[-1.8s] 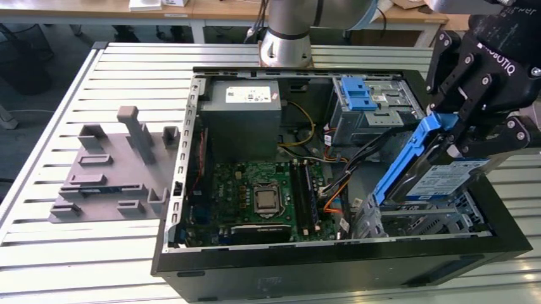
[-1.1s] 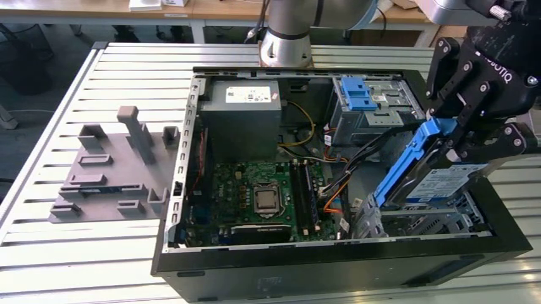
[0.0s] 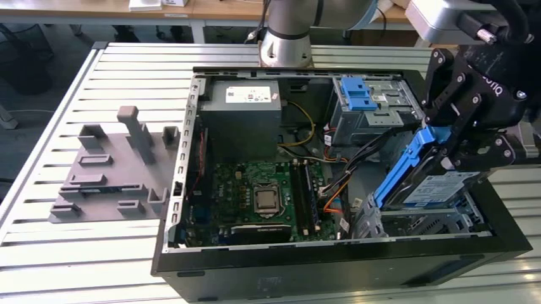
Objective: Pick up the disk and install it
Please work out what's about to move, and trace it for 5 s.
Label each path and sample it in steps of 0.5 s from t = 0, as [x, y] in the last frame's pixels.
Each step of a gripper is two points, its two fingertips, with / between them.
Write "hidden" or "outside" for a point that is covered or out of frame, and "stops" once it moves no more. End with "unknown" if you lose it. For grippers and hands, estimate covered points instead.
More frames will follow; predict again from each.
hard disk in blue caddy: [437, 174] [436, 175] [435, 177] [433, 180] [430, 183] [427, 186] [424, 189] [422, 192] [420, 195] [417, 198] [414, 201]
gripper: [422, 150]/[432, 171] [421, 152]/[431, 172] [420, 153]/[430, 173] [417, 158]/[426, 178] [413, 162]/[422, 182] [410, 167]/[419, 186] [407, 171]/[415, 190] [404, 175]/[412, 194] [401, 179]/[409, 198] stops

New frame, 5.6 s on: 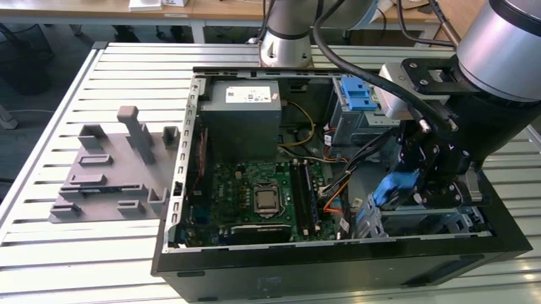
hard disk in blue caddy: [411, 204] [397, 217] stops
gripper: [400, 178]/[409, 201] [400, 178]/[409, 202] [402, 185]/[406, 195] [404, 190]/[404, 190] [404, 190]/[404, 190] [404, 190]/[404, 190] [404, 190]/[404, 190] [410, 189]/[410, 190] [420, 189]/[420, 189] [431, 188]/[431, 188] [435, 185]/[436, 185]

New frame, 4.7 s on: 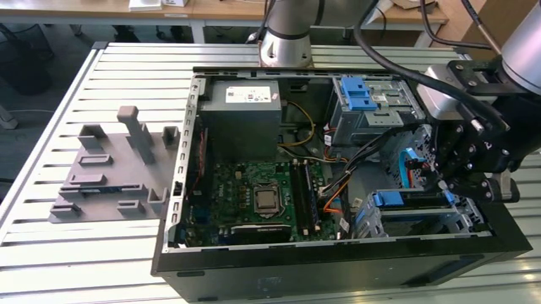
gripper: [434, 187]/[434, 187] [435, 183]/[435, 183] [435, 178]/[435, 179] [434, 175]/[434, 176] [432, 171]/[432, 172] stops

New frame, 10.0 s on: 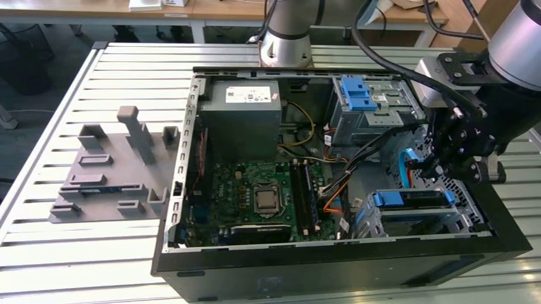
gripper: [430, 169]/[431, 173] [433, 175]/[434, 179] [433, 176]/[434, 180] [433, 179]/[435, 183] [433, 180]/[434, 184] [431, 181]/[433, 185] stops

